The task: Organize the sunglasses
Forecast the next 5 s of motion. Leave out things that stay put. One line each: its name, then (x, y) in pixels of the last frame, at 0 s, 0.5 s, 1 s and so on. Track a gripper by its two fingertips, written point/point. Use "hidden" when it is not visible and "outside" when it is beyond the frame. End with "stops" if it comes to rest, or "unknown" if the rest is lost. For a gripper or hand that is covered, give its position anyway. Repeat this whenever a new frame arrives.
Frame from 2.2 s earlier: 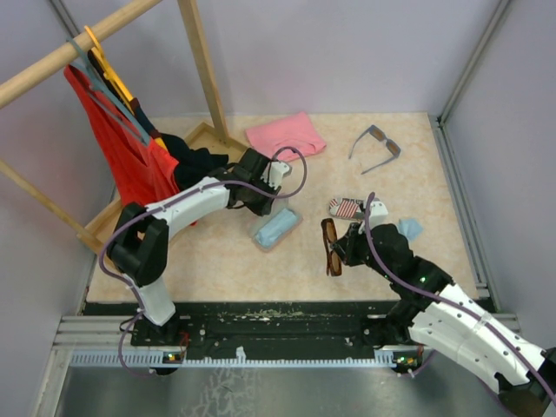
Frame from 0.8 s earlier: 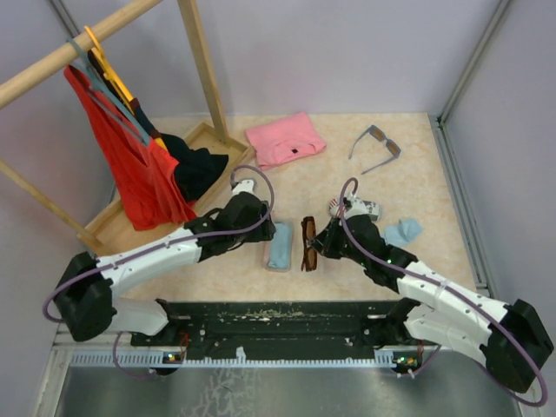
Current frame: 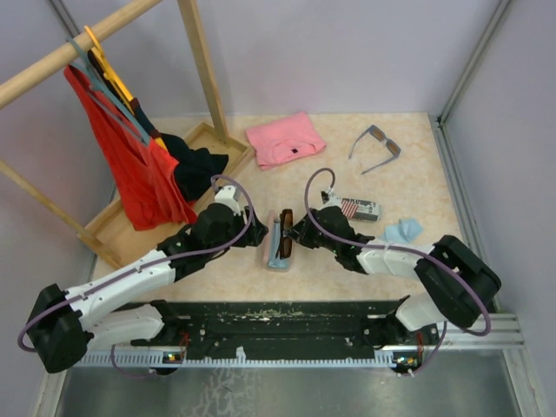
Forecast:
brown sunglasses: (285, 234) (280, 236) (278, 241) (276, 242) (278, 243) stops
robot's left gripper: (249, 227)/(267, 228) (251, 230)/(269, 231) (251, 231)/(269, 232) (251, 231)/(269, 233) (251, 231)/(269, 233) (251, 232)/(268, 233) (254, 230)/(267, 231) (253, 229)/(254, 230) (263, 236)/(263, 236) (265, 241)/(265, 241) (265, 244)/(265, 244)
robot's right gripper: (286, 232)/(287, 232) (281, 234)/(282, 234) (279, 238)/(280, 238) (277, 239)/(278, 240) (277, 240)/(281, 242) (283, 235)/(289, 237) (296, 237)/(301, 237) (299, 241)/(299, 241) (294, 242)/(294, 242) (292, 239)/(292, 239) (292, 237)/(292, 237)

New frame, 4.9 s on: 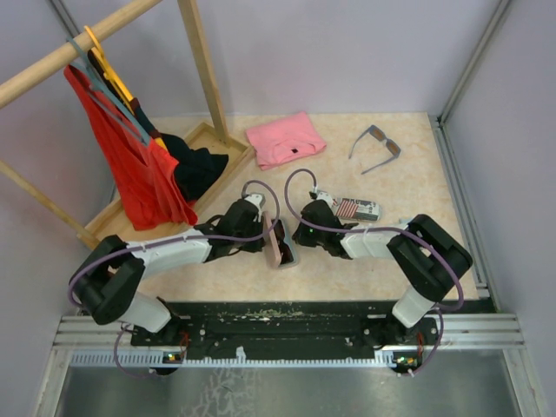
robot's left gripper: (265, 244)/(265, 244) (267, 233)/(267, 233) (270, 231)/(270, 231) (259, 234)/(264, 234) (248, 233)/(260, 233) (256, 242)/(264, 241) (265, 238)/(268, 237) (270, 242)/(273, 241) (262, 236)/(267, 236) (252, 253)/(261, 255) (234, 253)/(246, 253)
robot's right gripper: (292, 237)/(292, 237) (289, 241)/(289, 241) (289, 241)/(289, 241) (288, 242)/(289, 242) (287, 243)/(288, 243) (287, 243)/(288, 243) (287, 243)/(288, 243) (287, 244)/(287, 244) (294, 240)/(294, 240) (296, 252)/(303, 252) (276, 270)/(294, 264)

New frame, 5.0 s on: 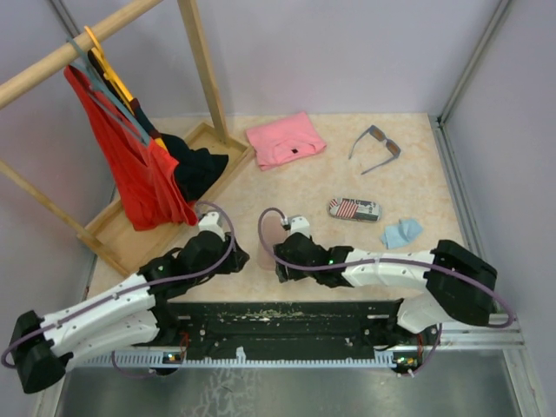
pink glasses case with blue lining: (273, 243) (275, 240) (275, 228) hidden (277, 183) stops
flag-print glasses case: (354, 209) (354, 209) (354, 209) hidden hidden (354, 210) (354, 213) (351, 229) (351, 236) stops
robot's left gripper: (236, 256)/(248, 255) (215, 243)/(227, 242) (209, 244)/(222, 242) (208, 245)/(221, 243) (210, 242)/(225, 240) (231, 244)/(247, 245) (235, 249)/(251, 251) stops
robot's right gripper: (277, 270)/(295, 265) (270, 268)/(286, 262) (261, 244)/(274, 239) (254, 205)/(268, 200) (270, 205)/(286, 198) (348, 177)/(365, 178) (357, 199)/(373, 200) (352, 216)/(367, 218) (348, 223)/(365, 225) (330, 225)/(354, 210) (339, 239)/(357, 221)

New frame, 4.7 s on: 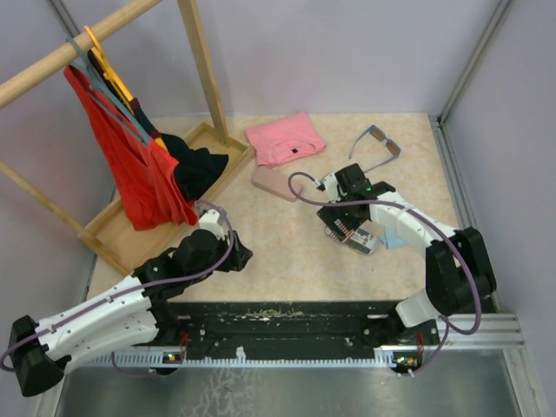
flag-print glasses case: (351, 236) (350, 236) (348, 236) (345, 234) (342, 231) (342, 231) (341, 231) (327, 224) (304, 212) (292, 208) (283, 208)
robot's left gripper: (235, 250)/(251, 252) (234, 250)/(250, 252) (233, 250)/(249, 252) (232, 250)/(249, 252) (230, 251)/(246, 253) (230, 251)/(247, 253) (230, 252)/(247, 254) (229, 248)/(245, 249) (233, 219)/(252, 227) (248, 216)/(266, 236) (228, 214)/(249, 226)
robot's right gripper: (337, 235)/(358, 217) (340, 243)/(357, 225) (338, 237)/(350, 225) (328, 229)/(346, 221) (327, 232)/(348, 221) (329, 231)/(348, 220) (331, 234)/(346, 224) (325, 219)/(340, 210) (298, 209)/(308, 201) (282, 223)/(286, 210) (278, 214)/(289, 201)

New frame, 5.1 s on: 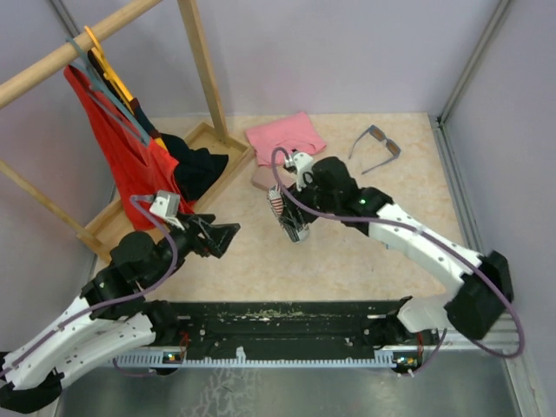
flag-print glasses case: (288, 215) (286, 239) (285, 254) (285, 254) (285, 254) (285, 254) (285, 254) (285, 254) (285, 254) (284, 254) (281, 231)
robot's left gripper: (216, 215)/(239, 224) (206, 226)/(230, 228) (204, 228)/(228, 230) (206, 230)/(233, 230) (242, 242)/(270, 242) (270, 251)/(297, 250) (273, 254)/(300, 252) (271, 251)/(296, 249) (271, 250)/(295, 249) (273, 249)/(292, 249) (271, 224)/(290, 227)
robot's right gripper: (281, 218)/(295, 207) (282, 242)/(299, 241) (274, 252)/(297, 251) (278, 226)/(308, 226) (337, 208)/(364, 218) (343, 209)/(369, 219) (343, 213)/(370, 220) (341, 216)/(368, 221) (340, 217)/(366, 221) (340, 218)/(364, 222) (328, 218)/(350, 217)

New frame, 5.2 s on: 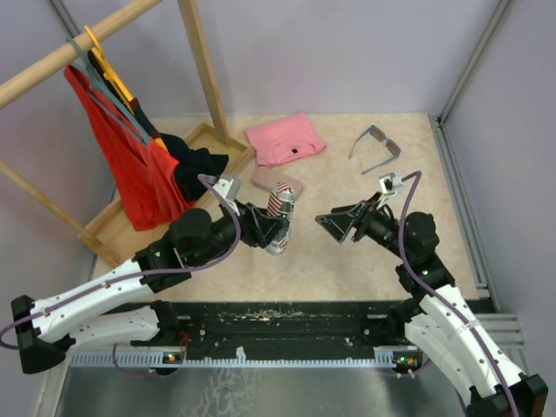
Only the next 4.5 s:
flag-print glasses case: (280, 219) (282, 218) (288, 223) (289, 224) (284, 216) (274, 202) (276, 200) (292, 213) (296, 227) (290, 235)
robot's left gripper: (270, 211)/(286, 218) (276, 206)/(283, 225) (284, 211)/(285, 235) (285, 211)/(287, 236) (278, 205)/(282, 228) (259, 186)/(274, 201) (250, 190)/(269, 204) (221, 192)/(249, 203) (192, 203)/(220, 207) (173, 204)/(200, 207)
robot's right gripper: (317, 216)/(332, 209) (303, 238)/(302, 209) (297, 244)/(290, 210) (290, 245)/(284, 214) (284, 230)/(284, 211) (276, 202)/(288, 193) (273, 206)/(287, 196) (298, 214)/(315, 205) (314, 234)/(326, 222) (314, 243)/(322, 230)

